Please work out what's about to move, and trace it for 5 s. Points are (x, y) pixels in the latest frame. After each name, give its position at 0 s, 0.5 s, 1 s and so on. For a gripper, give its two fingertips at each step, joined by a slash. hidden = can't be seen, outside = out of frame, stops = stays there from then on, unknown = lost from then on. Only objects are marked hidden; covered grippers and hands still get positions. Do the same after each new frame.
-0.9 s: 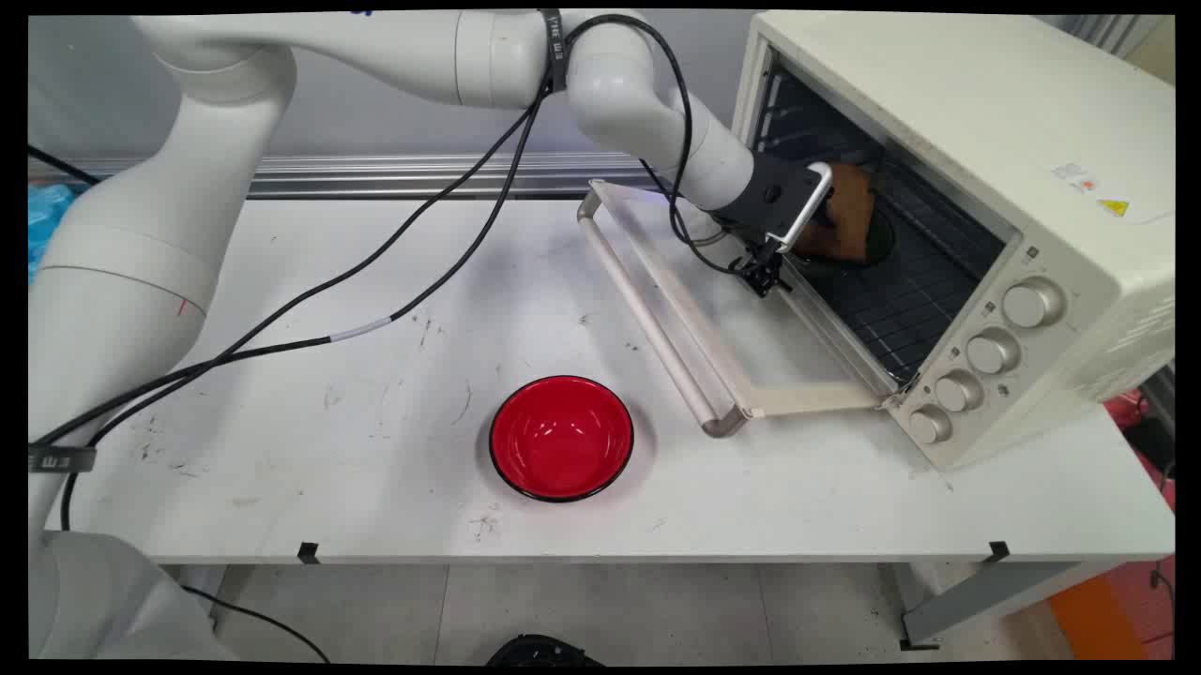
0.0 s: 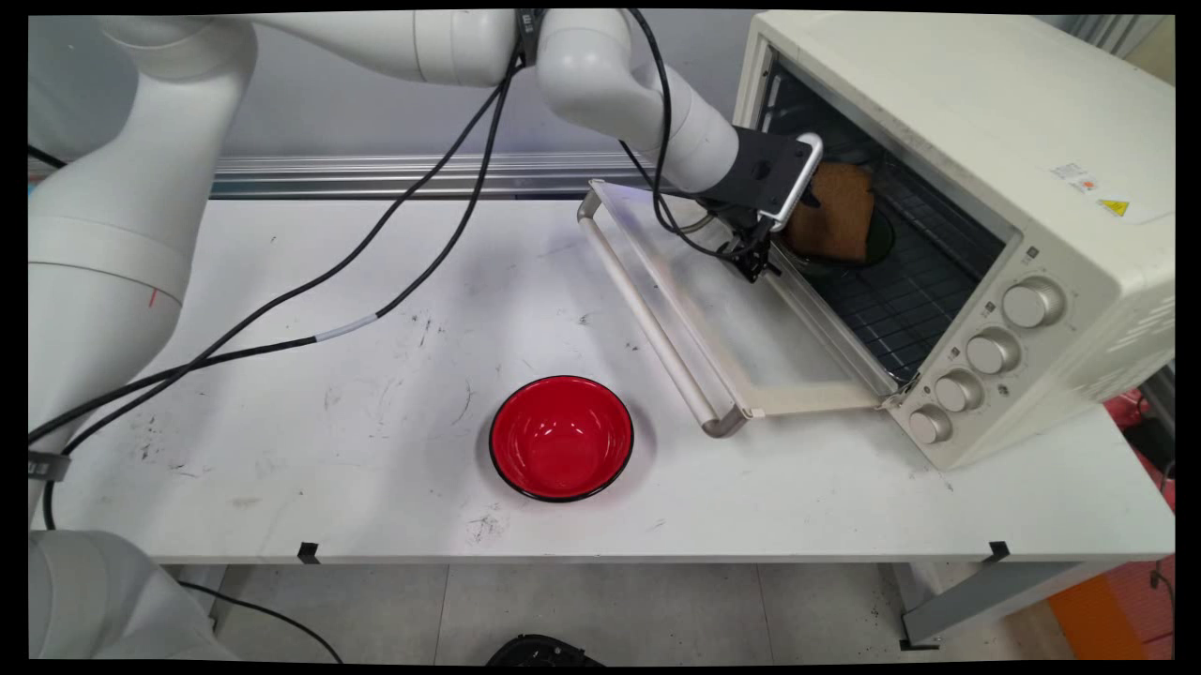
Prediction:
robot gripper: (773, 279)/(794, 259) (755, 274)/(776, 255) (741, 269)/(765, 253) (726, 262)/(752, 248) (706, 245)/(731, 231) (681, 216)/(713, 203) (639, 196)/(671, 181) (596, 187)/(627, 170) (555, 191)/(589, 174) (533, 211)/(566, 192) (507, 224)/(544, 202)

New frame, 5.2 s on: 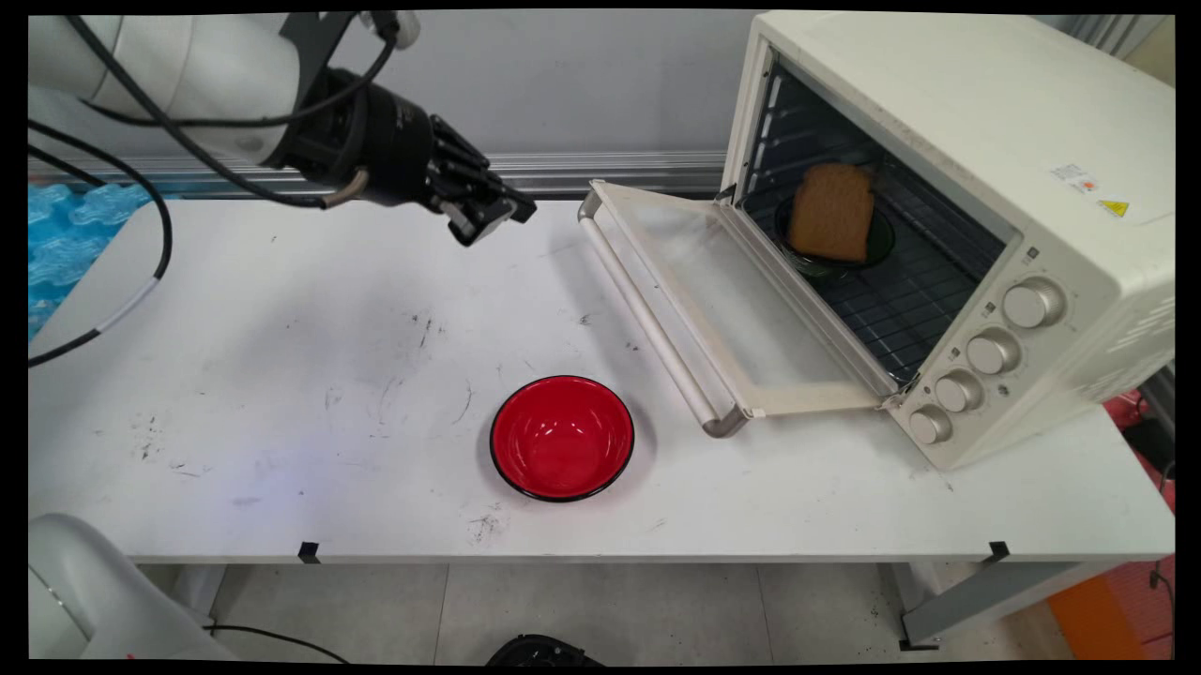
glass oven door: (739, 304) (739, 304) (739, 304) (739, 304) (739, 304) (739, 304) (739, 304) (739, 303) (741, 298) (745, 288) (752, 274)
robot gripper: (497, 229)/(535, 206) (476, 277)/(516, 252) (475, 323)/(516, 296) (489, 351)/(529, 325) (514, 358)/(551, 331) (542, 355)/(577, 327) (570, 348)/(601, 319) (589, 338)/(620, 309) (603, 328)/(633, 301) (615, 317)/(645, 290) (629, 301)/(662, 271)

